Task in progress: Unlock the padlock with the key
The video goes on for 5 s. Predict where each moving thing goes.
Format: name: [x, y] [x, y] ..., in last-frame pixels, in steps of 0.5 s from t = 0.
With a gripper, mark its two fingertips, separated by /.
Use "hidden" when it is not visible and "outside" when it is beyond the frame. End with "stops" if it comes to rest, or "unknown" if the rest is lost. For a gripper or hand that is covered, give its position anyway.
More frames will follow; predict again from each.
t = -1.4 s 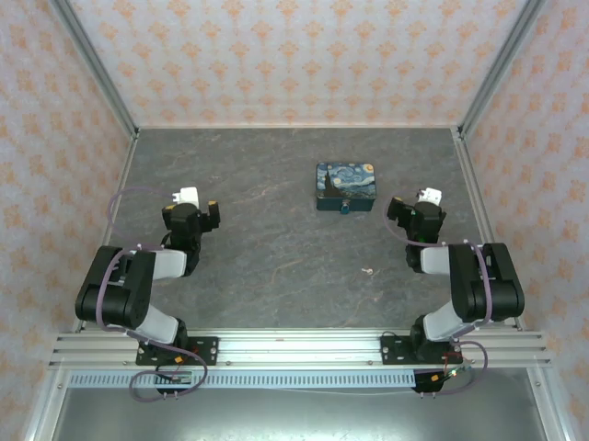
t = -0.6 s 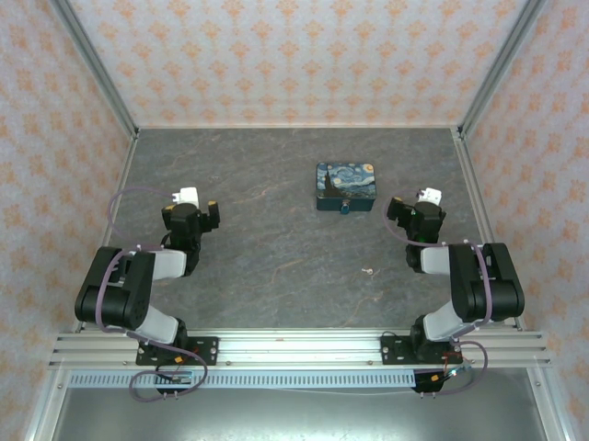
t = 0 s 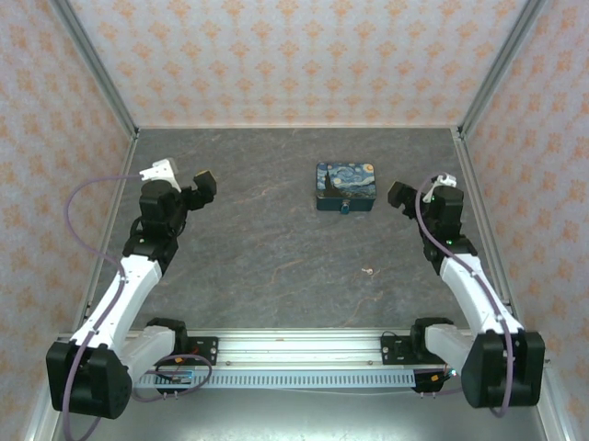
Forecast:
small silver key: [367, 271] hidden hidden hidden hidden hidden hidden [369, 257] hidden hidden hidden
robot's left gripper: [173, 184]/[205, 174] [234, 215]/[259, 205] [239, 217]/[264, 207] [239, 214]/[264, 204] [238, 212]/[264, 201] [237, 211]/[263, 201] [251, 197]/[271, 191] [253, 190]/[272, 186] [249, 192]/[269, 188] stops
robot's right gripper: [398, 186]/[425, 198] [367, 248]/[388, 257] [362, 268]/[376, 271] [366, 269]/[376, 271] [367, 270]/[371, 271] [368, 273]/[368, 273] [341, 241]/[341, 241] [362, 244]/[371, 245] [367, 254]/[377, 255] [367, 254]/[372, 255] [366, 248]/[366, 248]

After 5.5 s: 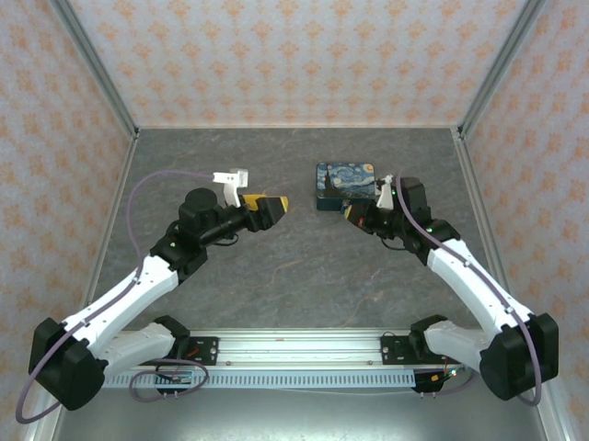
small silver key: hidden [325, 191] [310, 186] [304, 185] [304, 187] [305, 187] [304, 186] [303, 186] [304, 190] [305, 194] [306, 195]
robot's left gripper: [267, 197]/[286, 199] [281, 194]/[293, 184] [302, 190]/[298, 170] [309, 186]/[305, 170] [307, 182]/[305, 172] [306, 182]/[306, 178] [306, 181]/[306, 179] [306, 183]/[306, 183] [304, 174]/[304, 174] [308, 182]/[308, 182] [309, 183]/[310, 183]
robot's right gripper: [348, 214]/[348, 214] [328, 194]/[328, 194] [312, 187]/[312, 187] [305, 188]/[305, 188] [309, 191]/[310, 191] [310, 191]/[310, 191] [311, 192]/[311, 192] [313, 196]/[316, 198] [320, 194]/[324, 195] [304, 199]/[307, 199] [305, 197]/[306, 197]

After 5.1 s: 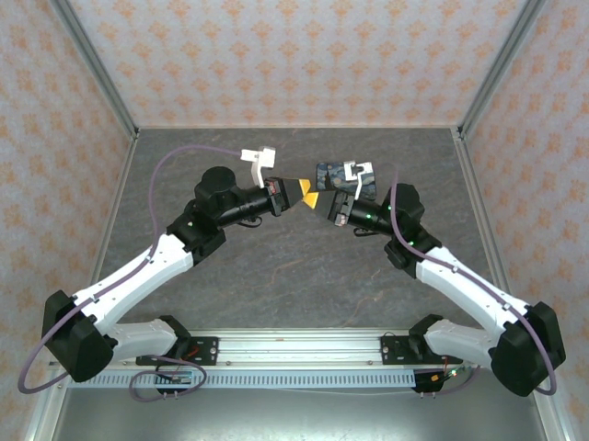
blue Starry Night tin box: [346, 186] [346, 186] [346, 186] [346, 186] [346, 186] [334, 195] [313, 209] [301, 212] stops
small blue padlock: hidden hidden [345, 208] [345, 208] [345, 208] [334, 217] [315, 232] [291, 233] [291, 233] [291, 233] hidden
small silver key: [306, 195] [317, 199] [336, 203] [347, 205] [347, 206] [345, 208] [341, 210] [329, 212] hidden hidden hidden
robot's left gripper: [309, 183]/[309, 183] [287, 168]/[298, 167] [288, 175]/[314, 167] [302, 201]/[329, 194] [302, 202]/[328, 194] [295, 207]/[320, 200] [268, 227]/[295, 219] [247, 224]/[274, 215] [244, 230]/[269, 226] [255, 240]/[278, 239] [274, 236]/[293, 238]
robot's right gripper: [306, 197]/[306, 197] [318, 203]/[318, 203] [346, 209]/[346, 209] [353, 212]/[353, 212] [353, 212]/[353, 212] [350, 215]/[350, 215] [346, 217]/[346, 217] [336, 219]/[336, 219] [317, 220]/[317, 220] [312, 213]/[312, 213] [314, 211]/[314, 211]

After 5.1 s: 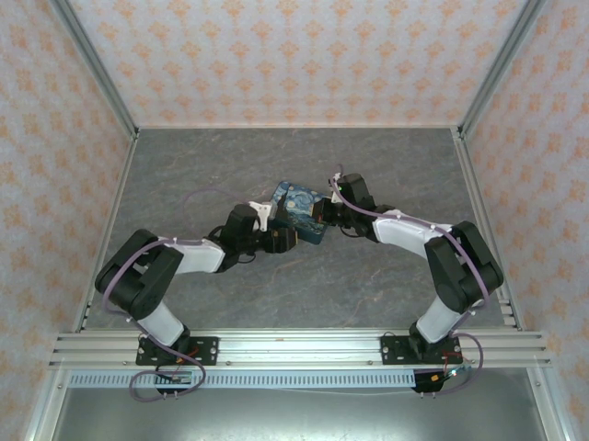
robot's left gripper: [278, 234]/[296, 236] [283, 232]/[299, 235] [288, 231]/[300, 234] [301, 237]/[311, 239] [298, 234]/[310, 236] [292, 232]/[305, 234] [295, 231]/[305, 232] [296, 230]/[306, 230] [300, 233]/[310, 234] [299, 230]/[309, 230] [301, 229]/[306, 229]

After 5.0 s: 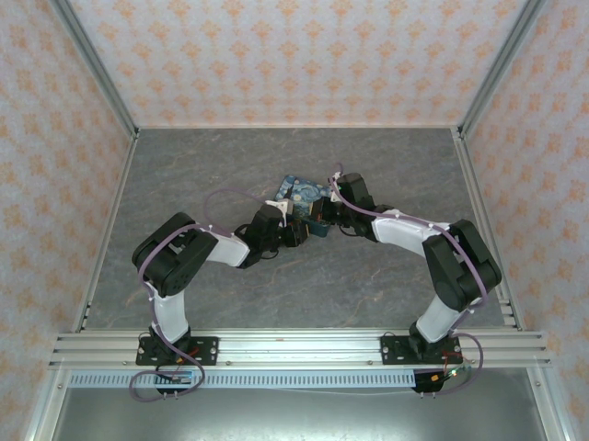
small silver key: hidden hidden hidden [315, 238] [313, 236] [311, 235] [312, 234] [311, 233] [310, 233] [307, 229] [304, 226]
robot's right gripper: [312, 209]/[313, 209] [328, 210]/[328, 210] [325, 244]/[325, 244] [321, 242]/[321, 242] [317, 239]/[317, 239] [316, 239]/[316, 238] [316, 237]/[316, 237] [315, 237]/[315, 237] [314, 235]/[314, 235] [311, 233]/[311, 233] [305, 226]/[305, 226]

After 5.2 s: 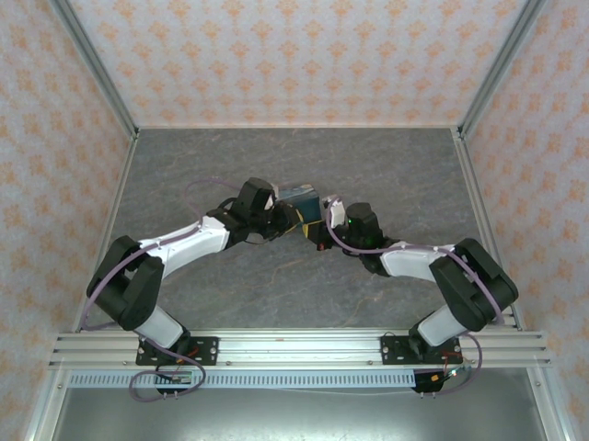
small blue padlock: [300, 222] [296, 231] [292, 239] stops
small silver key: [303, 224] [300, 234] [297, 243] stops
robot's left gripper: [297, 223]/[300, 221] [296, 235]/[306, 227] [278, 238]/[289, 226] [278, 242]/[286, 229] [283, 245]/[289, 236] [286, 242]/[289, 236] [287, 239]/[288, 237] stops
robot's right gripper: [305, 227]/[305, 227] [308, 239]/[308, 239] [301, 247]/[301, 247] [297, 245]/[297, 245] [294, 245]/[294, 245] [293, 245]/[293, 245] [293, 243]/[294, 245] [306, 237]/[316, 239] [309, 243]/[323, 228] [306, 256]/[316, 237] [299, 253]/[307, 237]

